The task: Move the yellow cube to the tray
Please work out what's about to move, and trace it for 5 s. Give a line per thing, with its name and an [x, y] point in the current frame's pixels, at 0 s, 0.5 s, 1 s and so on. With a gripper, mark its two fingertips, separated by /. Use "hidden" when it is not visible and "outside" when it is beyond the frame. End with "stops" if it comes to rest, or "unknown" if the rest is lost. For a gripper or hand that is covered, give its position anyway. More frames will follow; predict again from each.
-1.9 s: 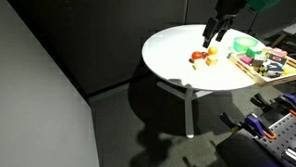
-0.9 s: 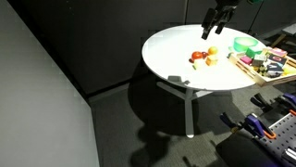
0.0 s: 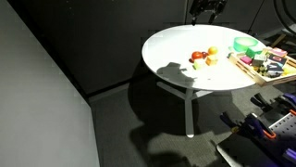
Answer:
gripper: [210, 24]/[194, 25] [208, 30]/[192, 31] [207, 38]/[192, 39] [206, 42]/[191, 43] [205, 42]/[191, 43] [207, 50]/[193, 51] [206, 55]/[192, 57] [205, 58]/[192, 60] [205, 61]/[192, 63] [201, 64]/[194, 65] [201, 60]/[194, 61]

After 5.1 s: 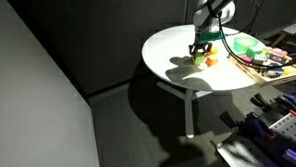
yellow cube: [199, 58] [210, 52] [225, 46] [239, 41] [253, 37] [262, 38] [271, 39] [276, 41] [282, 43] [278, 42] [273, 41]
gripper: [202, 58]/[195, 59] [212, 53]/[205, 54] [229, 45]/[221, 45] [244, 41]/[235, 40] [256, 40]/[247, 38] [266, 40]/[257, 37] [273, 42]/[264, 39] [279, 45]/[270, 42] [285, 46]/[276, 43] [283, 43]/[273, 41] [276, 44]/[267, 42]

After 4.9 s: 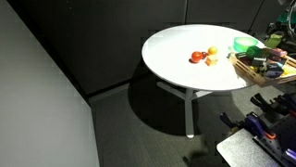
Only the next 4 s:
yellow cube: [274, 41] [266, 45] [262, 47] [262, 50] stops
gripper: [277, 44]/[267, 42] [269, 46]/[260, 45] [267, 47]/[254, 46] [266, 45]/[250, 44] [266, 41]/[248, 39] [261, 38]/[244, 37] [256, 37]/[239, 38] [254, 37]/[237, 39] [253, 34]/[235, 37]

